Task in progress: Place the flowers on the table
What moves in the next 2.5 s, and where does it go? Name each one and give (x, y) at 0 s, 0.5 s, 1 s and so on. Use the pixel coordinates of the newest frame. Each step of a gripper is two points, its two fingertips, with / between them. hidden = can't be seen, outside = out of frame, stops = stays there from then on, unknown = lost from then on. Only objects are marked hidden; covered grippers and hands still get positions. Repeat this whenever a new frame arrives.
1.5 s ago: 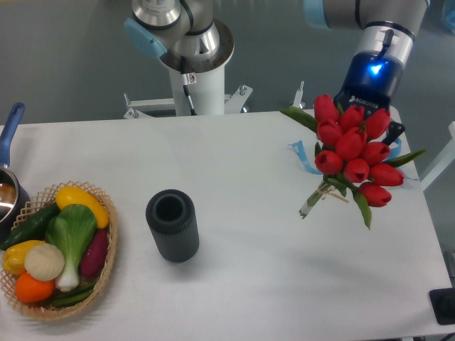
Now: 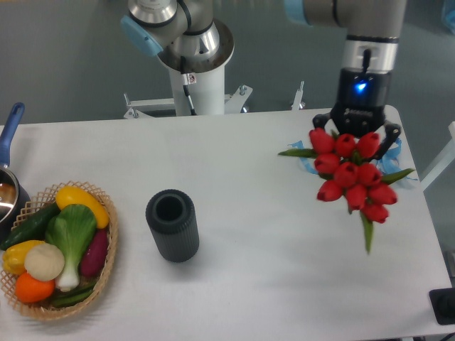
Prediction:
red tulip bouquet: (353, 178) (329, 195) (304, 212) (290, 225) (289, 235) (289, 244)
robot gripper: (346, 166)/(361, 168) (323, 185)/(338, 190) (300, 204)/(314, 211) (290, 211)/(309, 222) (296, 205)/(325, 221) (302, 198)/(341, 219)

